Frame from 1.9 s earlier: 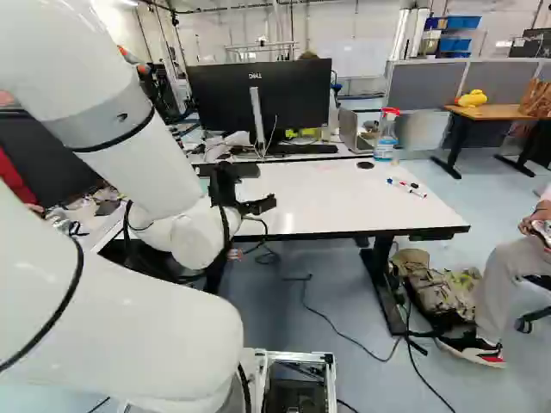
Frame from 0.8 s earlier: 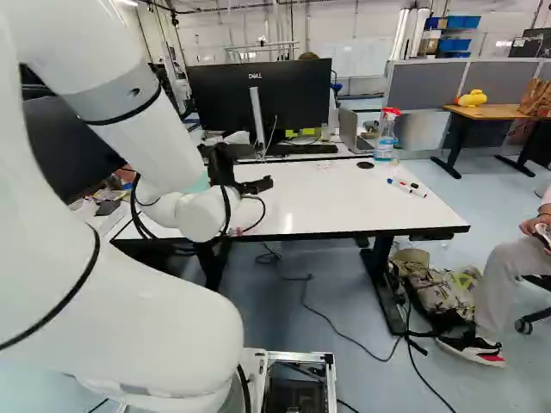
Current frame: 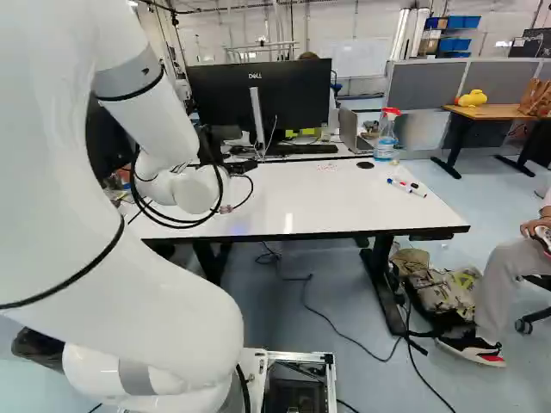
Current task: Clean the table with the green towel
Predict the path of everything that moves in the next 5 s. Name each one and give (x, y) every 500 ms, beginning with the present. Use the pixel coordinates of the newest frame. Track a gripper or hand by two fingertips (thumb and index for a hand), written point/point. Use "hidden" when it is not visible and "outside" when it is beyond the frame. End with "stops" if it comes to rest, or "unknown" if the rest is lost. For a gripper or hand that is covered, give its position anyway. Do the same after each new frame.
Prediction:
human hand on the left: outside outside outside (26, 214)/(31, 220) (35, 209)/(34, 219) (40, 209)/(35, 218) (40, 211)/(31, 220) outside outside outside outside
robot's right gripper: (218, 164)/(254, 162) (209, 162)/(244, 158) (199, 160)/(233, 155) (190, 158)/(223, 153) (182, 161)/(215, 156) (174, 167)/(206, 160) (167, 172)/(199, 165) (170, 178)/(201, 172) (172, 183)/(203, 177) (177, 186)/(208, 179) (179, 185)/(209, 179)

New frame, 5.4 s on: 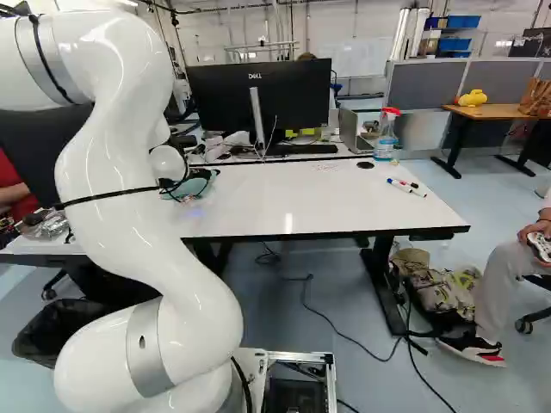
green towel: (191, 183) (191, 183) (191, 182) (191, 181) (189, 178) (189, 176) (196, 178) (208, 179) (219, 180) (229, 182) (232, 187)
robot's right gripper: (179, 185)/(209, 179) (180, 188)/(210, 182) (189, 187)/(202, 184) (193, 183)/(197, 183) (191, 176)/(195, 175) (190, 174)/(195, 173) (197, 177)/(201, 176) (208, 178)/(212, 177) (219, 179)/(224, 178) (229, 181)/(233, 180) (232, 188)/(236, 188)

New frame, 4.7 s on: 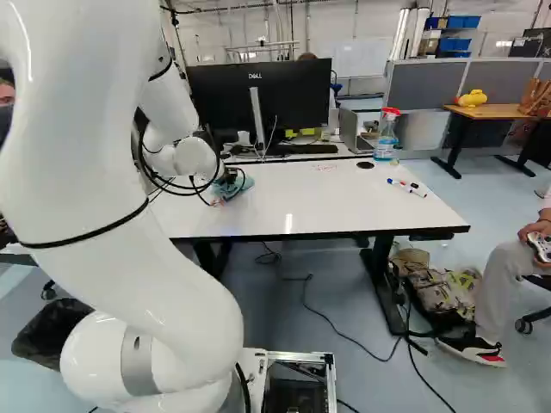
green towel: (231, 185) (232, 188) (232, 188) (233, 187) (238, 184) (244, 179) (247, 174) (247, 172) (240, 173) (230, 176) (224, 181)
robot's right gripper: (231, 184)/(235, 183) (233, 191)/(237, 190) (233, 192)/(237, 191) (233, 193)/(237, 193) (240, 188)/(243, 187) (245, 182)/(249, 182) (251, 176)/(254, 176) (247, 173)/(251, 173) (236, 175)/(240, 175) (228, 179)/(231, 179) (222, 185)/(226, 184)

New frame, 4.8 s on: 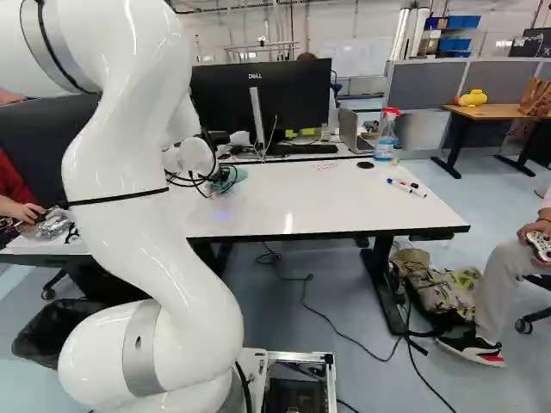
green towel: (226, 179) (220, 184) (221, 186) (222, 189) (227, 188) (237, 183) (242, 179) (244, 176) (238, 178) (230, 184) (225, 189)
robot's right gripper: (224, 182)/(228, 182) (219, 188)/(222, 188) (214, 195)/(218, 194) (222, 195)/(226, 195) (234, 191)/(238, 190) (245, 185)/(248, 185) (250, 180)/(254, 180) (245, 177)/(248, 177) (236, 181)/(240, 181) (227, 187)/(231, 187) (223, 193)/(228, 193)

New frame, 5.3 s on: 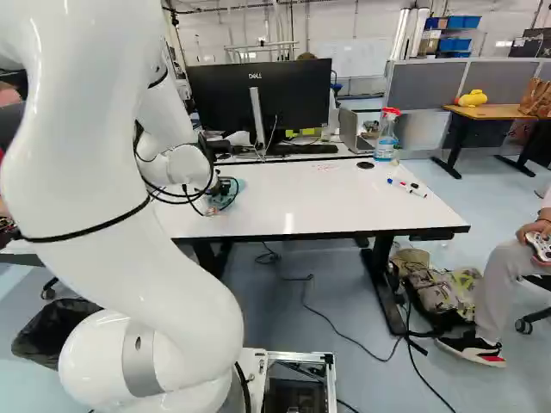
green towel: (223, 192) (224, 193) (231, 192) (244, 193) (257, 194) (258, 194) (264, 185) (272, 173) (283, 163) (293, 159) (303, 156)
robot's right gripper: (224, 197)/(229, 196) (226, 198)/(230, 198) (234, 191)/(238, 190) (246, 189)/(250, 189) (258, 192)/(262, 192) (259, 192)/(264, 192) (262, 183)/(267, 183) (271, 169)/(275, 169) (282, 160)/(286, 161) (293, 157)/(297, 157) (303, 153)/(307, 153)

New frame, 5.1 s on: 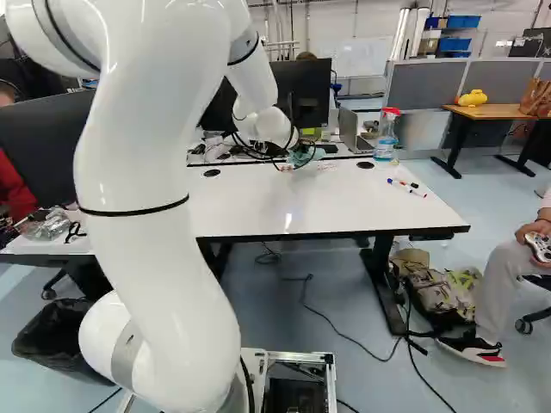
green towel: (305, 155) (312, 151) (317, 148) (316, 146) (315, 150) (314, 156) (313, 163) (313, 165) (316, 167) (319, 167) (321, 168)
robot's right gripper: (305, 152)/(309, 152) (313, 148)/(317, 149) (316, 144)/(320, 145) (316, 143)/(319, 143) (316, 145)/(319, 146) (315, 153)/(319, 153) (315, 160)/(318, 160) (315, 164)/(318, 165) (315, 166)/(318, 166) (317, 166)/(320, 167) (327, 166)/(330, 167)

